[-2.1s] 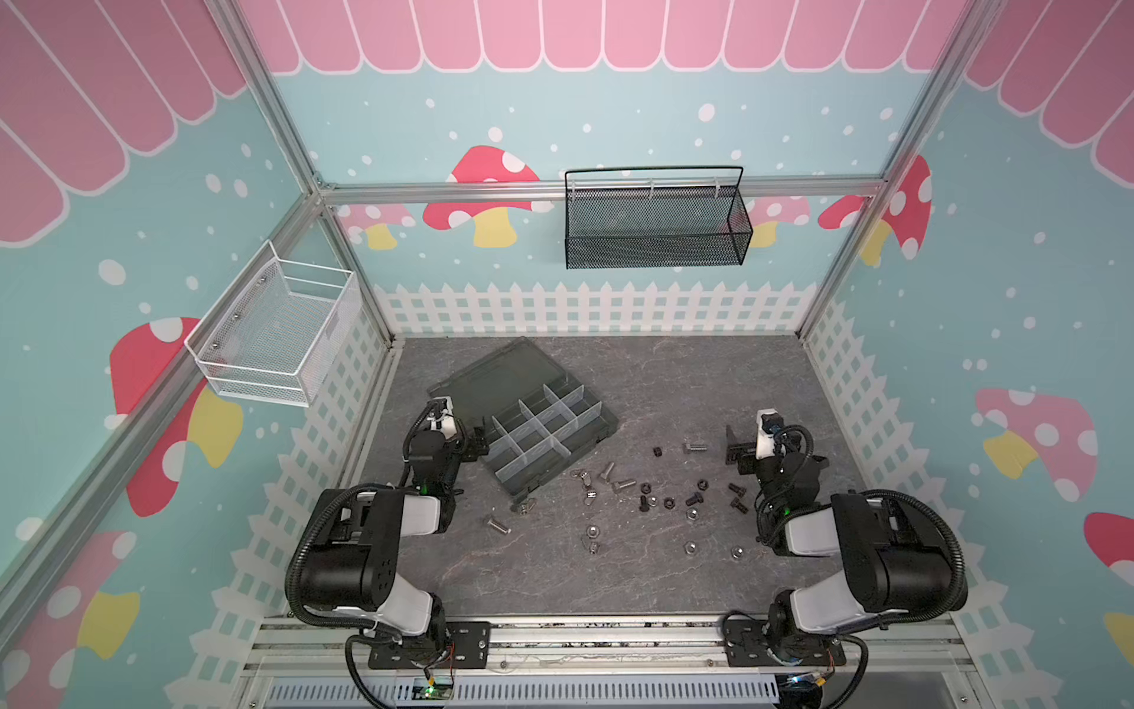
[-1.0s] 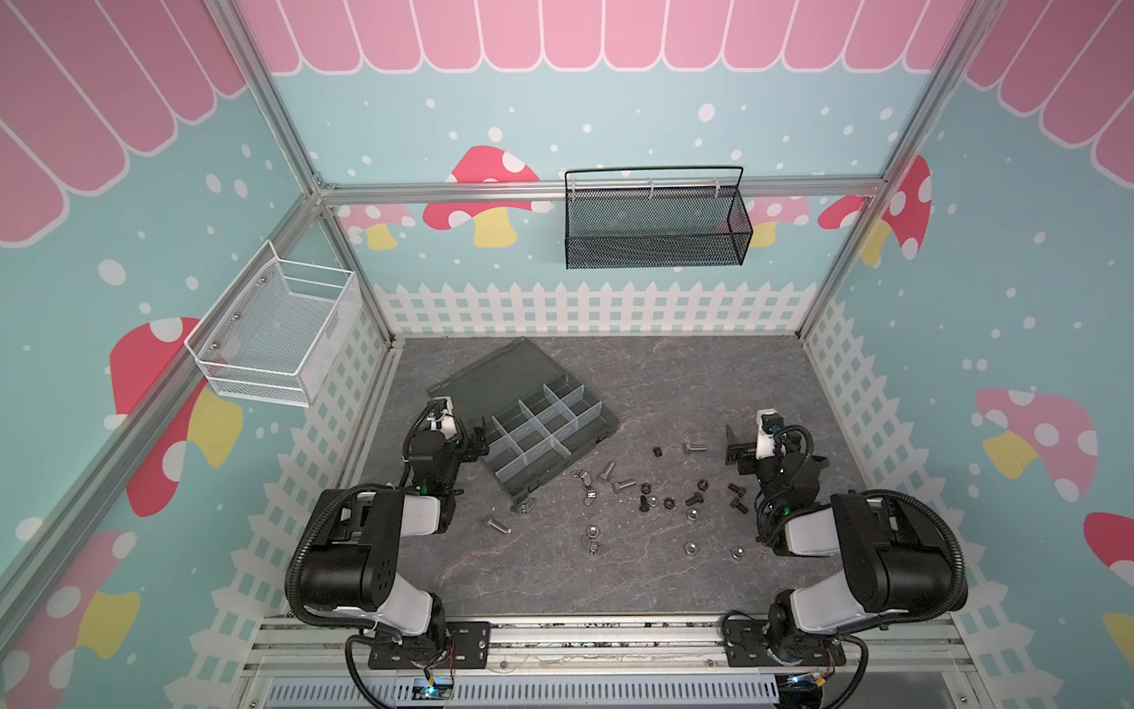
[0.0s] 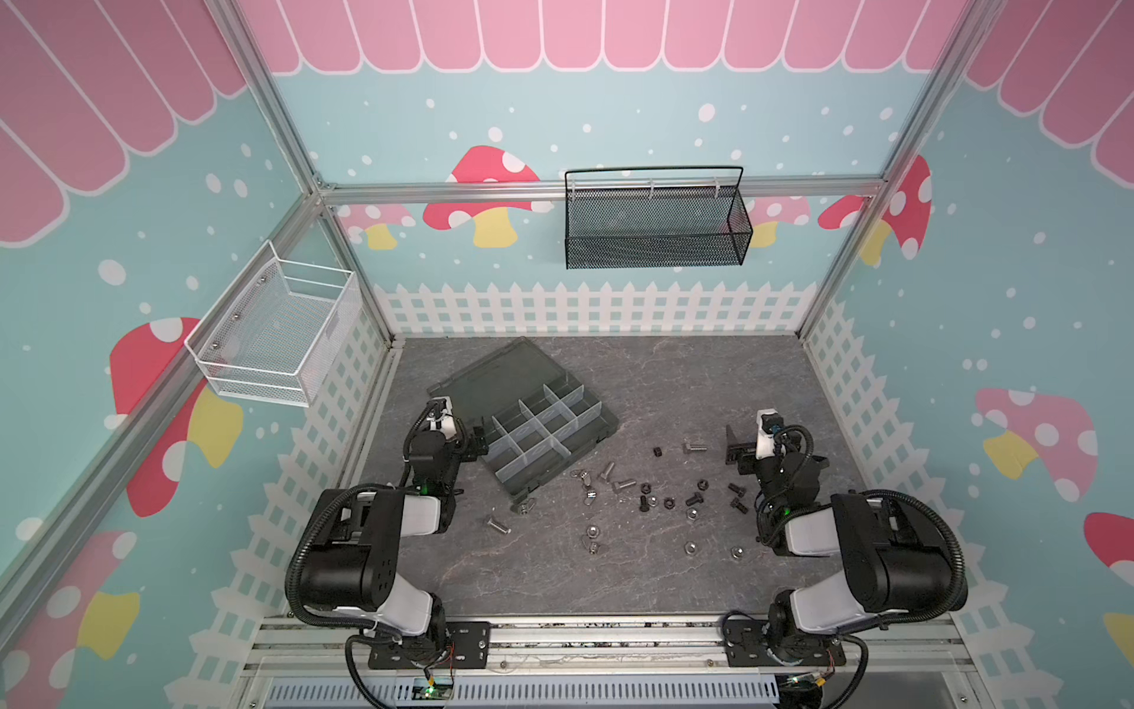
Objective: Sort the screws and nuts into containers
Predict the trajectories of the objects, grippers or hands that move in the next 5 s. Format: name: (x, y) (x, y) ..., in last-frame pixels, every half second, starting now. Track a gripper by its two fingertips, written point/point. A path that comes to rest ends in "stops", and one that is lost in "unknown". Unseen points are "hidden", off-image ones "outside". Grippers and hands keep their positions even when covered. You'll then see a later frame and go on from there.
left gripper: (436, 438)/(475, 440) (437, 441)/(476, 442) (451, 462)/(488, 469) (469, 486)/(500, 503) (479, 500)/(507, 519) (487, 511)/(509, 529) (491, 516)/(505, 529) (493, 518)/(500, 527) (497, 506)/(504, 514) (511, 482)/(520, 487) (511, 475)/(520, 481)
right gripper: (732, 448)/(773, 450) (739, 434)/(779, 437) (745, 430)/(782, 437) (745, 428)/(781, 437) stops

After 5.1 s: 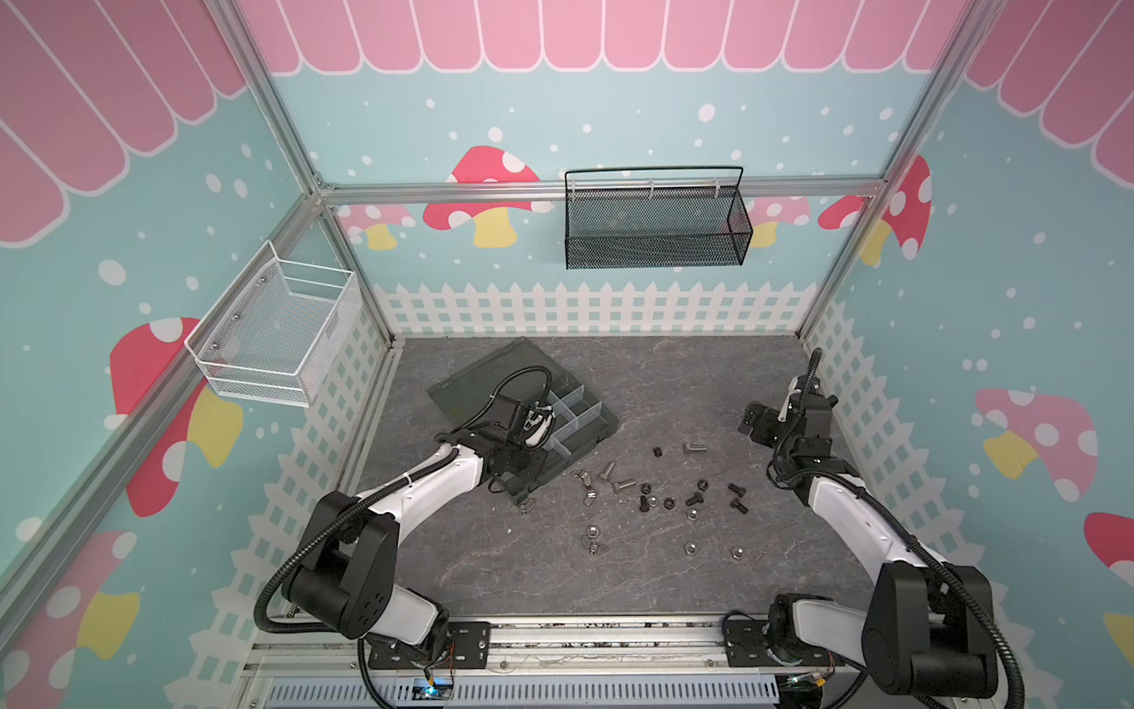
left gripper: (510, 475)/(519, 480) (510, 475)/(519, 480) (507, 468)/(524, 477) (549, 459)/(567, 469) (595, 458)/(614, 469) (597, 464)/(615, 475) (599, 467)/(613, 476) (601, 468)/(611, 475) (602, 467)/(611, 474) (595, 463)/(604, 470) (567, 454)/(576, 461)

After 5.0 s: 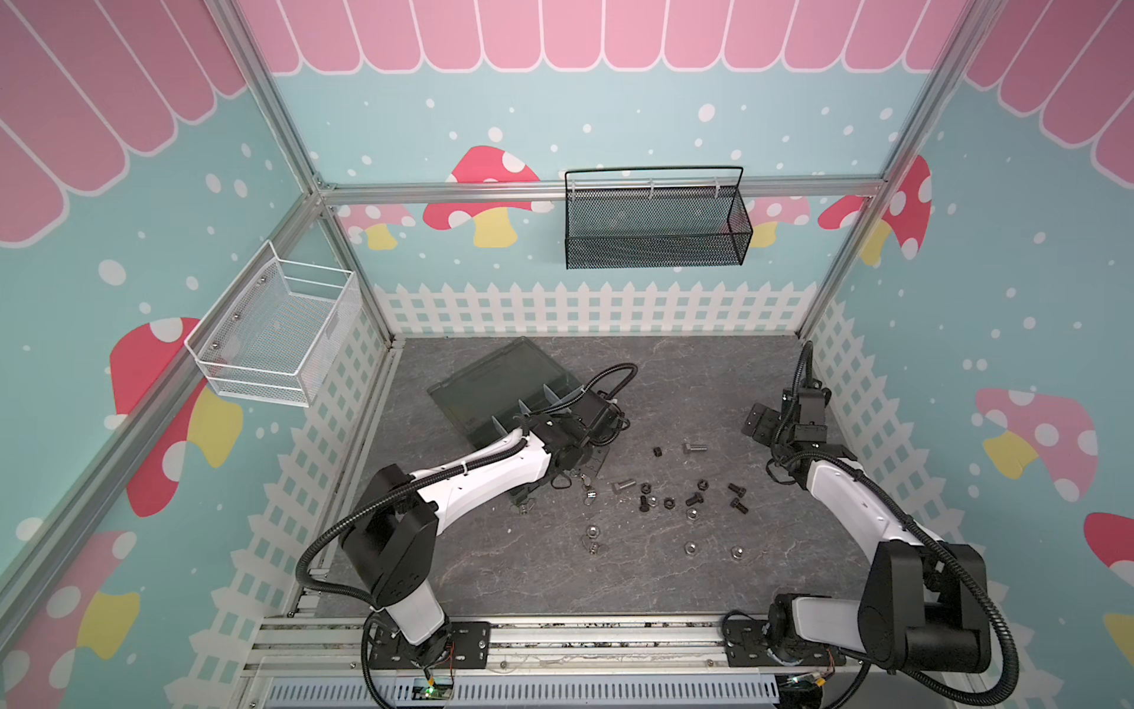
left gripper: (567, 454)/(576, 461) (538, 464)/(547, 471) (525, 468)/(536, 475) (524, 467)/(537, 476) (533, 465)/(549, 476) (580, 464)/(598, 475) (613, 472)/(629, 485) (615, 475)/(630, 488) stops

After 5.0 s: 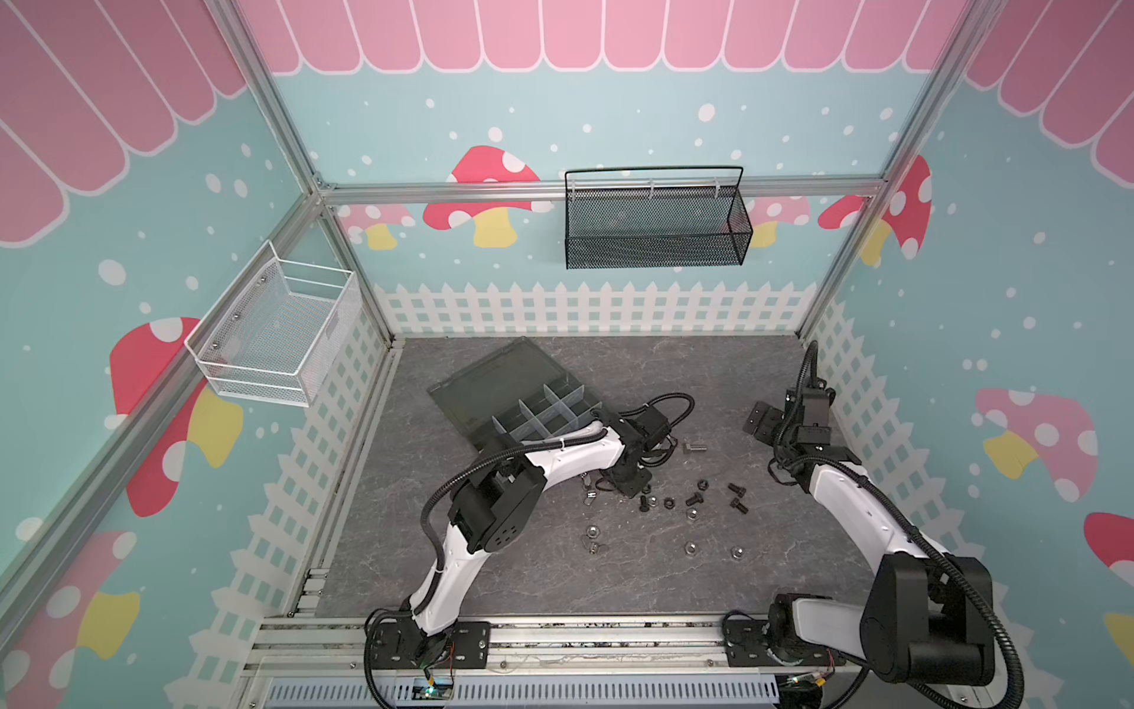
left gripper: (620, 479)/(629, 489) (620, 480)/(627, 489) (618, 479)/(625, 488) (599, 470)/(606, 479) (537, 447)/(544, 456) (534, 454)/(541, 463) (530, 461)/(537, 470) (529, 462)/(538, 472) (526, 460)/(541, 472) (526, 456)/(544, 466) (526, 459)/(551, 464)
right gripper: (746, 420)/(780, 432) (746, 420)/(780, 432) (746, 420)/(780, 432) (746, 420)/(780, 432) (746, 420)/(780, 432) (746, 420)/(780, 432) (746, 420)/(780, 432) (746, 420)/(780, 432) (744, 421)/(777, 434) (730, 427)/(758, 442) (695, 437)/(710, 455)

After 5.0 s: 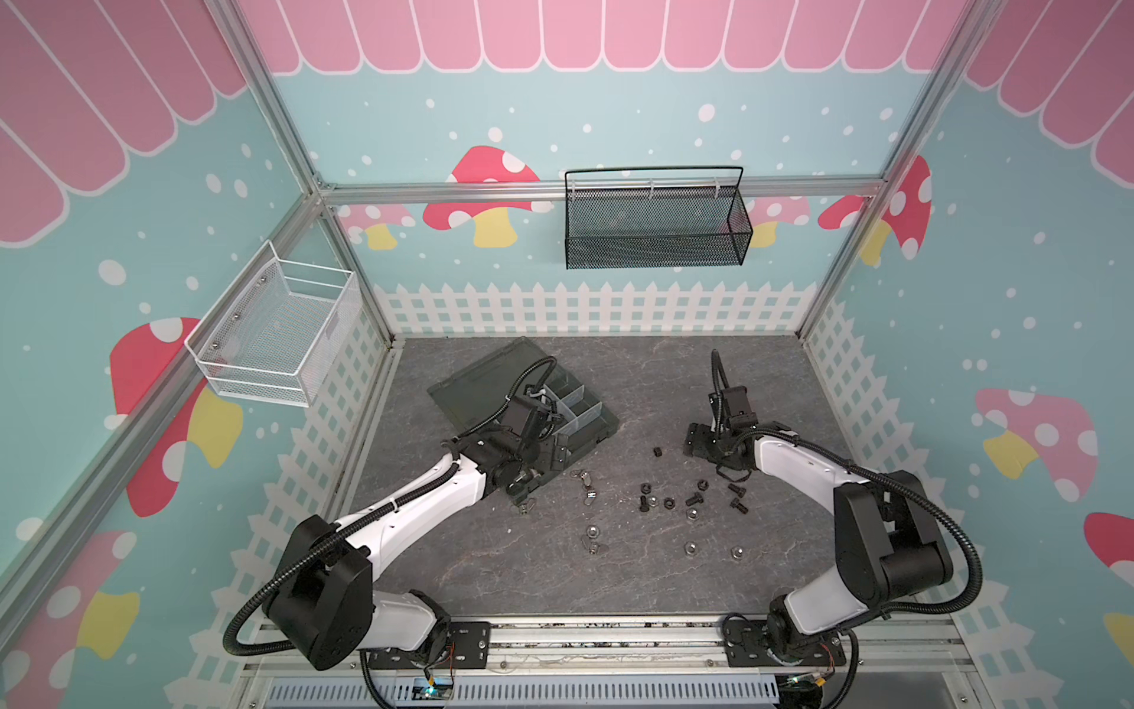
left gripper: (526, 459)/(551, 464) (529, 459)/(562, 463) (530, 459)/(565, 463) (530, 459)/(565, 463) (529, 459)/(564, 463) (525, 459)/(561, 463) (501, 460)/(538, 464) (473, 467)/(510, 471) stops
right gripper: (693, 438)/(707, 456) (688, 439)/(699, 456) (686, 440)/(693, 453) (686, 443)/(690, 450) (679, 442)/(683, 449) (669, 439)/(673, 447) (634, 428)/(639, 435) (572, 444)/(578, 451) (542, 460)/(548, 467) (538, 462)/(545, 471) (545, 456)/(554, 467)

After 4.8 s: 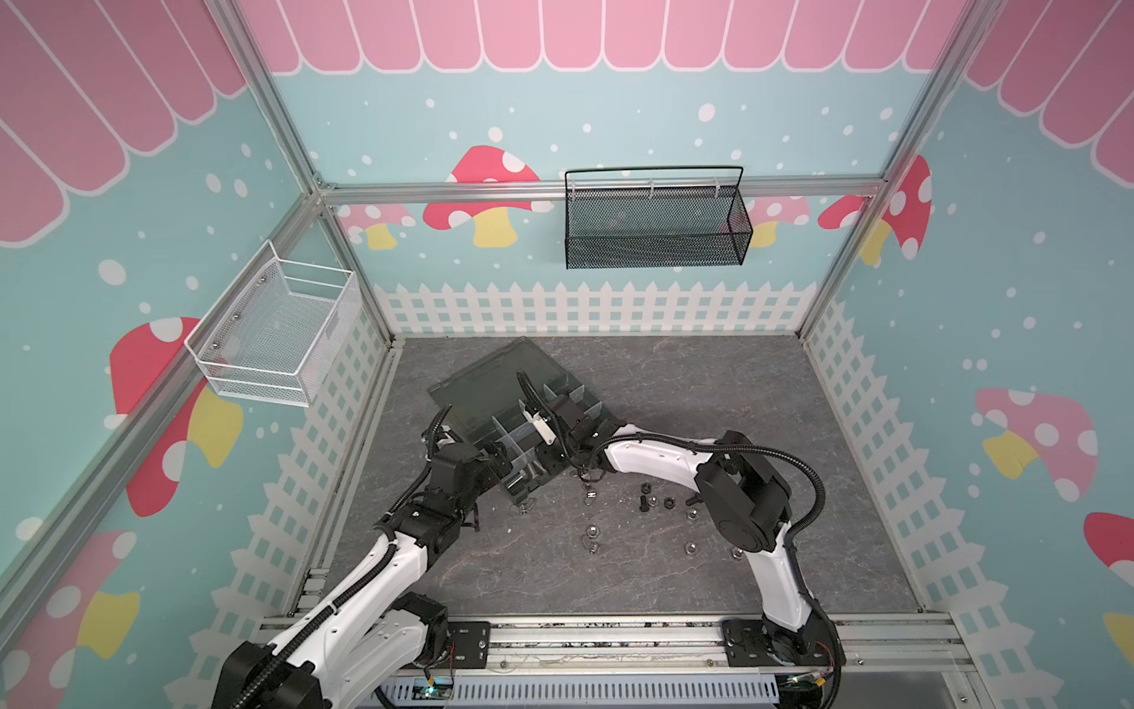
left gripper: (466, 470)/(503, 475) (473, 471)/(508, 480) (517, 503)/(540, 526) (528, 500)/(548, 521) (531, 500)/(548, 520) (533, 500)/(549, 519) (547, 507)/(562, 528) (567, 514)/(579, 534) stops
right gripper: (537, 461)/(546, 471) (555, 450)/(563, 461) (590, 431)/(601, 443) (594, 429)/(604, 441) (594, 429)/(604, 441) (594, 429)/(604, 441) (595, 429)/(606, 441) (597, 429)/(608, 441) (607, 429)/(618, 441) (619, 429)/(630, 441) (624, 429)/(634, 441)

